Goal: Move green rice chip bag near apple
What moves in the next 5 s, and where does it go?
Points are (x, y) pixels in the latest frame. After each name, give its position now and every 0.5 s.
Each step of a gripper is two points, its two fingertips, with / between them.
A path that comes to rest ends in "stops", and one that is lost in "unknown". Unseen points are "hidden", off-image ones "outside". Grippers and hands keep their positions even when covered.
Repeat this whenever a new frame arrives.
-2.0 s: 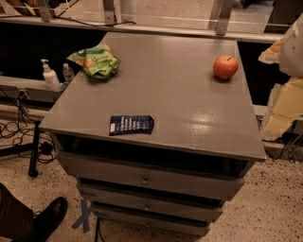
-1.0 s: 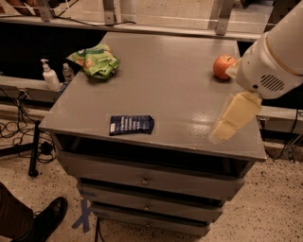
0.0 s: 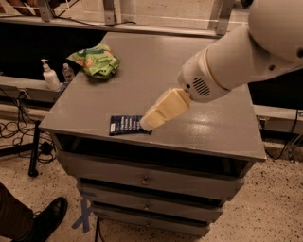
green rice chip bag: (95, 62) (95, 62) (95, 62) (95, 62) (95, 62) (95, 62) (95, 62) (94, 62) (92, 62) (96, 64) (100, 67)
robot gripper: (144, 125)/(179, 77) (140, 125)/(176, 79) (135, 112)/(171, 70) (125, 93)/(163, 60) (112, 83)/(151, 56) (101, 81)/(138, 57) (89, 79)/(125, 58) (84, 74)/(111, 59) (83, 71)/(98, 63) (89, 73)/(101, 66) (95, 74)/(105, 68)

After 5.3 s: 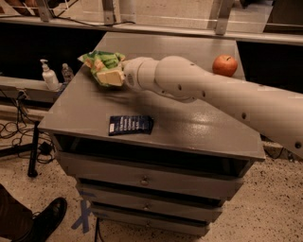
green rice chip bag: (103, 69) (126, 77) (152, 86) (181, 94) (208, 101) (226, 104) (233, 102) (233, 99) (229, 96) (227, 94) (231, 94)
robot gripper: (98, 76)/(107, 69) (123, 85)/(131, 79) (151, 99)/(158, 90) (179, 113)/(187, 102) (204, 121)/(211, 110) (222, 119)/(229, 109) (231, 115)/(236, 105) (232, 110)/(237, 101) (229, 108)/(234, 99) (227, 107)/(232, 98) (229, 108)/(234, 99)

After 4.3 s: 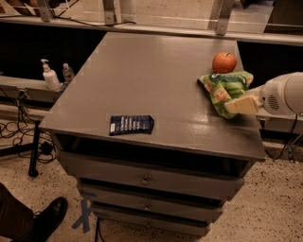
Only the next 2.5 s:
green rice chip bag: (226, 94) (229, 94) (234, 94) stops
robot gripper: (226, 106)/(232, 97) (228, 108)/(234, 99) (232, 108)/(237, 99) (231, 110)/(244, 94) (220, 116)/(257, 83) (221, 114)/(268, 80)

